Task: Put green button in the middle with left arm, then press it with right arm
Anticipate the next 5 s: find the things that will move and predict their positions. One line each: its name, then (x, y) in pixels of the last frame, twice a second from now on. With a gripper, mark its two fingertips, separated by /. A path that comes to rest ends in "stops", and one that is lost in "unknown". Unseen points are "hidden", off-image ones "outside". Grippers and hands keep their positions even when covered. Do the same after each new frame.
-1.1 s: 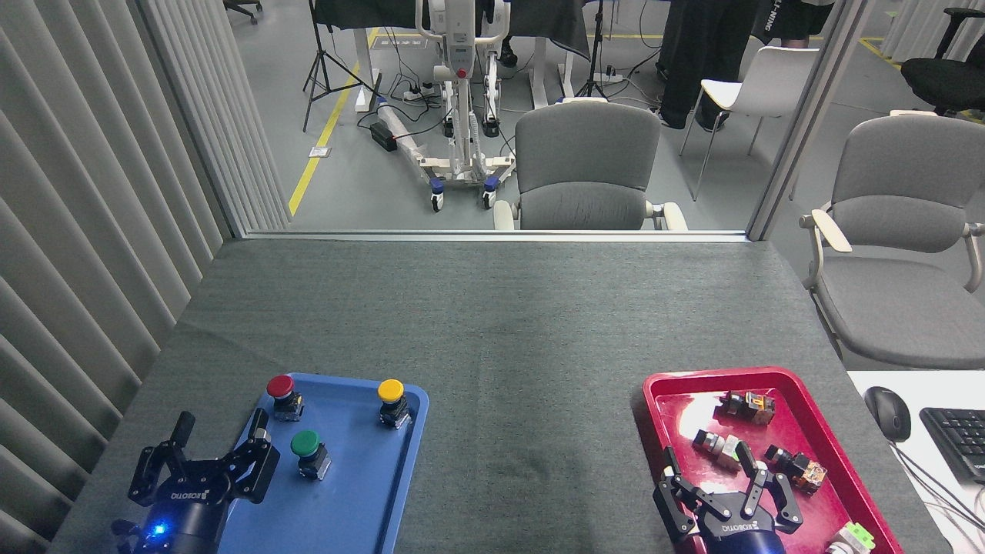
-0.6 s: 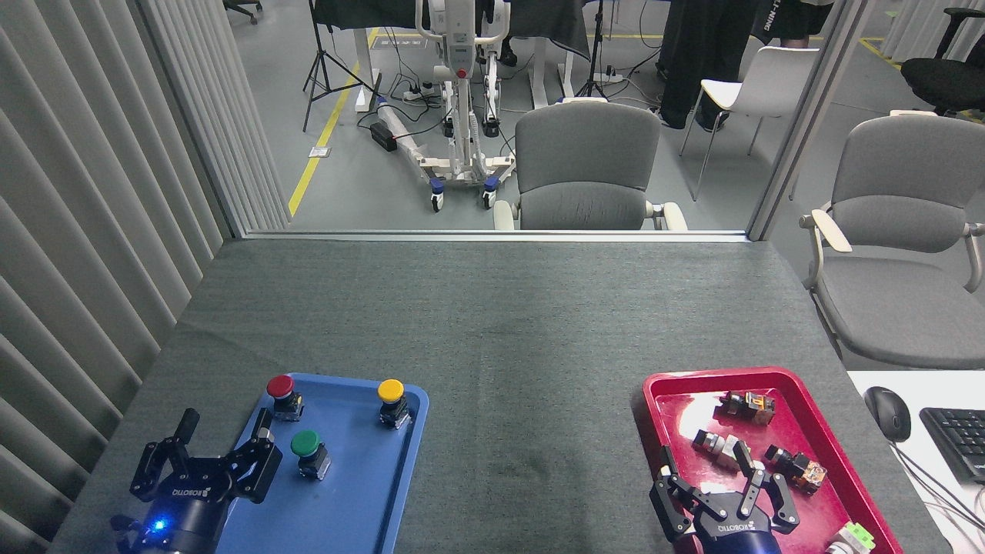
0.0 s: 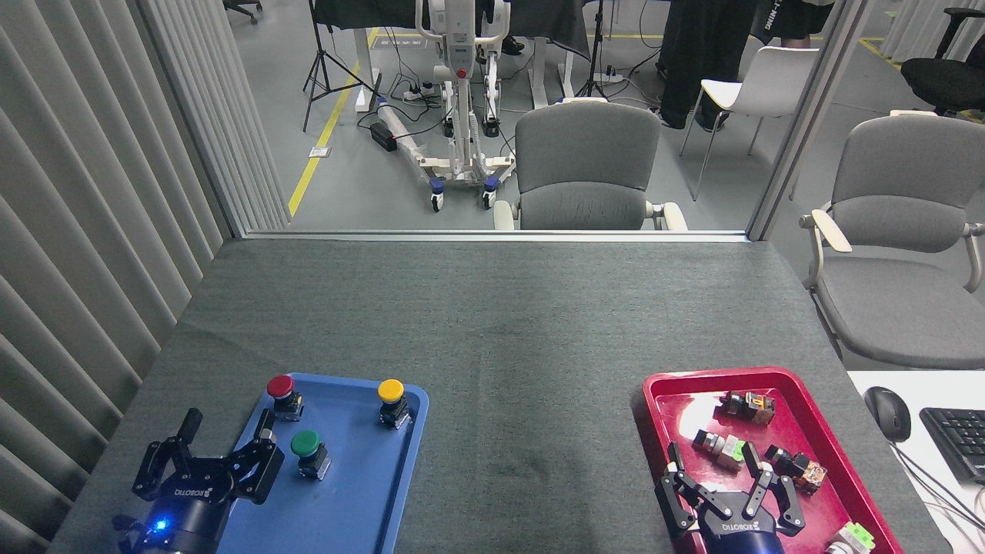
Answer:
green push button: (309, 454) (309, 454) (309, 454) (309, 454) (324, 446) (405, 419) (540, 454) (545, 471) stops
robot's left gripper: (199, 407)/(266, 407) (204, 409)/(270, 411) (257, 442)/(314, 452) (280, 443)/(333, 454) (323, 444)/(323, 444) (435, 394)/(435, 394) (551, 437)/(570, 450) (528, 427)/(575, 467) (291, 419)/(353, 429) (184, 451)/(253, 447) (179, 449)/(247, 444)
robot's right gripper: (744, 442)/(674, 443) (743, 444)/(674, 444) (737, 443)/(669, 442) (726, 446)/(659, 445) (717, 439)/(652, 440) (717, 440)/(651, 441) (720, 440)/(655, 441) (701, 437)/(650, 439) (613, 427)/(610, 428) (567, 437)/(563, 438) (556, 447)/(551, 449)

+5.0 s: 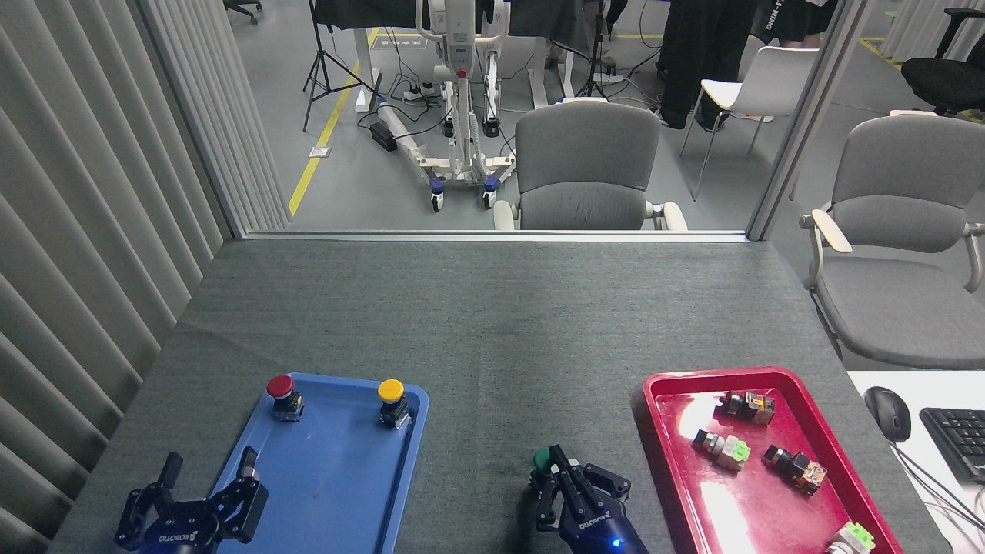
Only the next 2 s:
robot's right gripper: (556, 447)/(551, 449) (558, 451)/(551, 454) (557, 456)/(550, 458) (570, 450)/(542, 460) (611, 416)/(548, 430)

